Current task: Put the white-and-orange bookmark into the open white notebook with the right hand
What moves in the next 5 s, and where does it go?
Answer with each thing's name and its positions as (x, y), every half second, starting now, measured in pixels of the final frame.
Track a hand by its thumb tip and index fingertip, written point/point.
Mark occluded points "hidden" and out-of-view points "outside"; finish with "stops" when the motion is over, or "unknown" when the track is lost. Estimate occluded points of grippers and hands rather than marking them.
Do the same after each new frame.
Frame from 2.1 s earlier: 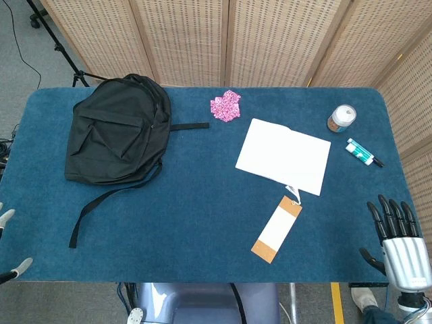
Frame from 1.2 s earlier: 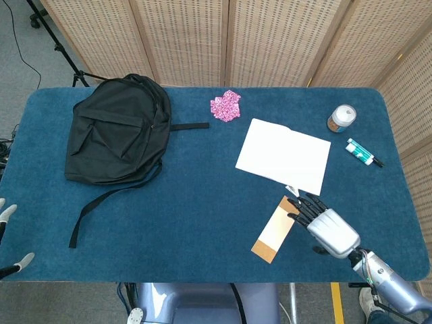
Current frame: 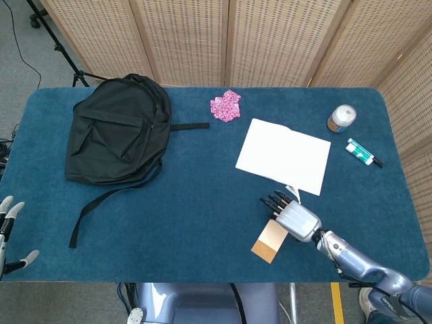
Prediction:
white-and-orange bookmark: (277, 229) (277, 229) (277, 229) (277, 229) (278, 230) (281, 225) (283, 188) (290, 141) (305, 134) (307, 151) (303, 154)
left robot hand: (38, 251)/(24, 203) (39, 250)/(26, 202) (40, 250)/(26, 202) (40, 249)/(27, 201) (41, 249)/(27, 201) (41, 249)/(28, 201) (42, 249)/(30, 201) (44, 247)/(32, 199) (46, 244)/(34, 198) stops
right robot hand: (287, 234)/(269, 215) (283, 232)/(269, 218) (282, 231)/(267, 219) (280, 230)/(266, 219) (278, 229)/(264, 220) (278, 224)/(265, 214) (278, 190)/(265, 179) (283, 145)/(269, 133) (296, 138)/(282, 126) (296, 154)/(282, 142) (293, 156)/(277, 145)

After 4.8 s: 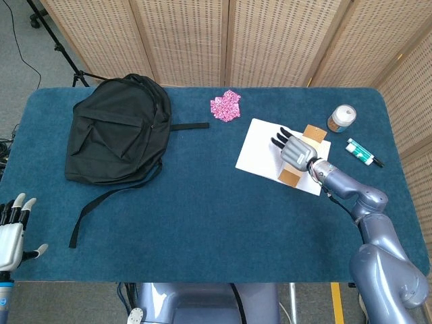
white-and-orange bookmark: (302, 156) (304, 150) (297, 150) (295, 151) (295, 151) (295, 151) (296, 152) (296, 154) (297, 157) (294, 158) (292, 158)
right robot hand: (292, 157)/(277, 146) (294, 154)/(277, 143) (291, 155)/(277, 145) (293, 165)/(272, 145) (294, 175)/(277, 152) (299, 178)/(286, 155) (301, 183)/(289, 161) (302, 187)/(290, 166) (302, 190)/(290, 169) (298, 191)/(287, 169) (296, 190)/(285, 168)

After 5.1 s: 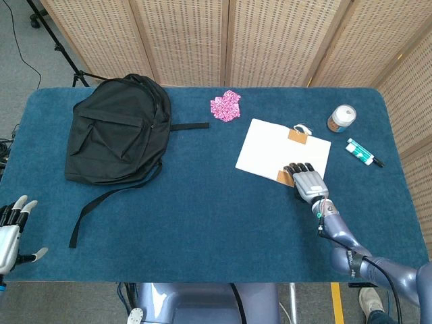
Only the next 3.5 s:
right robot hand: (295, 190)/(284, 168) (293, 188)/(282, 167) (295, 189)/(283, 167) (295, 188)/(283, 166) (295, 188)/(283, 166) (291, 187)/(279, 161) (299, 200)/(292, 158) (323, 225)/(323, 179)

